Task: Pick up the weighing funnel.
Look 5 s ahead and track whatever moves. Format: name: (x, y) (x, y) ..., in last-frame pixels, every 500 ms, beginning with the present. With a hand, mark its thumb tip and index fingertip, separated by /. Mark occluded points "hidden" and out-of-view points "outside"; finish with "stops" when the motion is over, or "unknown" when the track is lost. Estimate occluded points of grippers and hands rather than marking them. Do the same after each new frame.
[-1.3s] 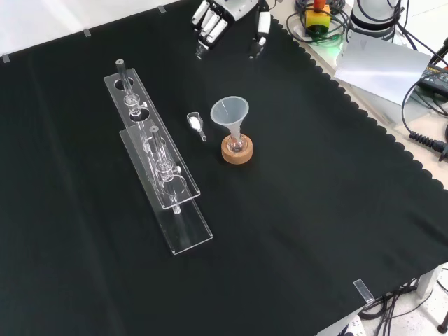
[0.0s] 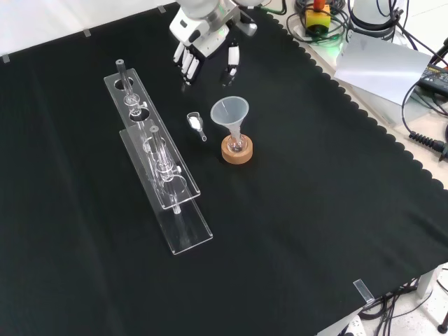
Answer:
white five-fingered robot hand: (225, 85)/(184, 90) (214, 98)/(179, 103) (210, 106)/(176, 111) (210, 111)/(177, 117) (211, 115)/(179, 120) (211, 117)/(179, 122) (210, 119)/(178, 124) (209, 121)/(178, 125) (210, 123)/(180, 126) stops

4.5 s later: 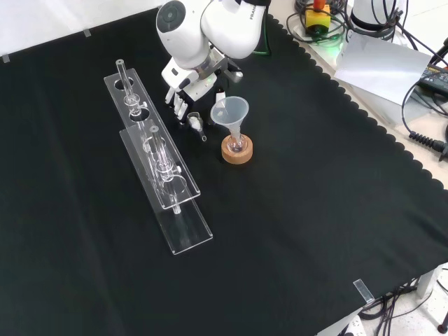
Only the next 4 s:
small glass weighing funnel with white powder: (196, 125) (196, 125) (197, 124) (198, 123) (197, 121) (197, 117) (197, 106) (198, 95) (198, 89)
white five-fingered robot hand: (210, 124)/(181, 127) (210, 124)/(182, 127) (209, 124)/(184, 126) (208, 123)/(185, 125) (207, 120)/(185, 122) (207, 115)/(185, 118) (209, 105)/(185, 107) (211, 94)/(185, 96) (212, 87)/(185, 89)

